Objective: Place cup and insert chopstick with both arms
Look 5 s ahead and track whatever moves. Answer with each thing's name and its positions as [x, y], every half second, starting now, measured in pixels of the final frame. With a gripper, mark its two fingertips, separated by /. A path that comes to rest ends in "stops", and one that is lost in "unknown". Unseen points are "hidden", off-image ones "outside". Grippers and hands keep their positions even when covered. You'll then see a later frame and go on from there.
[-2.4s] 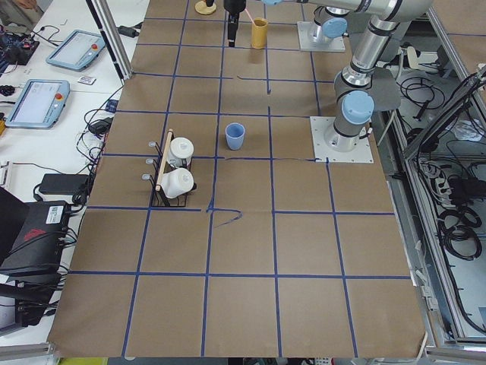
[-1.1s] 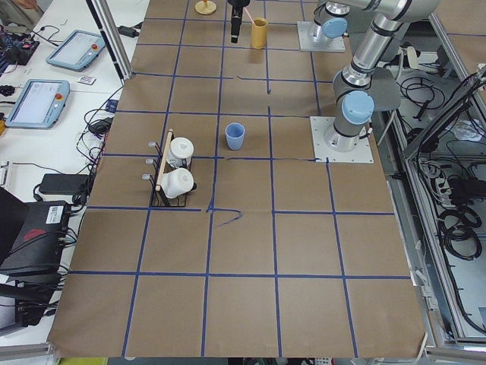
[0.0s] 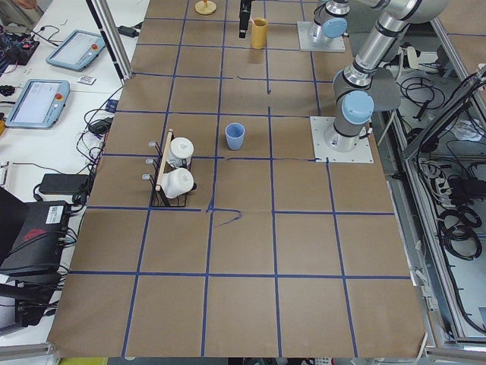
light blue cup: [235, 136] [235, 136] [235, 136] [235, 136] [235, 136] [235, 136] [235, 136] [235, 136] [233, 122] [230, 102] [227, 69]
pink chopstick: [255, 26] [255, 26] [255, 26] [255, 26] [255, 26] [254, 22] [253, 18] [252, 13] hidden hidden hidden
robot's left gripper: [242, 39]/[243, 24] [243, 39]/[244, 24] [238, 47]/[240, 31] [231, 88]/[233, 73] [224, 113]/[228, 99] [229, 126]/[232, 111] [234, 131]/[236, 118] [237, 131]/[238, 124] [235, 122]/[235, 122] [229, 90]/[229, 89] [227, 60]/[227, 59]
robot's right gripper: outside outside [251, 12]/[249, 3] [249, 20]/[248, 10] [251, 21]/[250, 14] [251, 18]/[251, 16] [249, 15]/[249, 14] outside outside outside outside

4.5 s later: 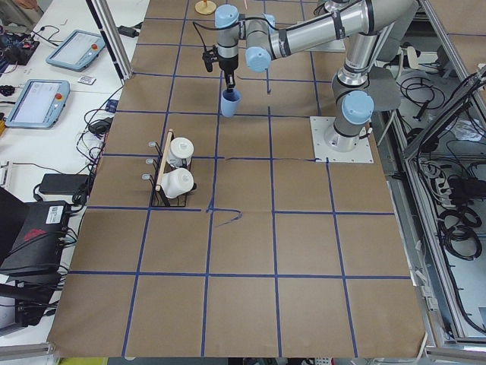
light blue cup: [230, 103] [227, 70] [225, 65] [223, 64] stops
pink chopstick: hidden hidden hidden hidden hidden hidden hidden hidden [222, 32] [222, 39] [222, 47]
robot's left gripper: [230, 91]/[229, 91] [227, 60]/[227, 59] [219, 54]/[218, 53] [220, 55]/[220, 54] [222, 57]/[222, 56] [223, 60]/[220, 53] [220, 57]/[217, 43] [224, 56]/[224, 41] [235, 55]/[237, 40] [232, 51]/[234, 36] [224, 54]/[226, 38]
robot's right gripper: outside outside outside outside outside outside outside [227, 1]/[226, 1] [222, 12]/[222, 11] [218, 25]/[218, 24] [222, 33]/[221, 32]

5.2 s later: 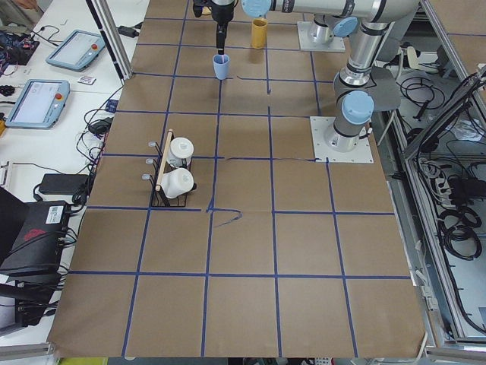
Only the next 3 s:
robot's left gripper: [222, 55]/[224, 40] [226, 50]/[227, 34] [220, 49]/[222, 33] [214, 53]/[216, 37] [209, 53]/[210, 37] [213, 55]/[213, 39] [213, 59]/[213, 43]
robot's right gripper: [222, 36]/[222, 35] [222, 41]/[222, 40] [218, 38]/[217, 31] [214, 14]/[213, 4] outside outside outside

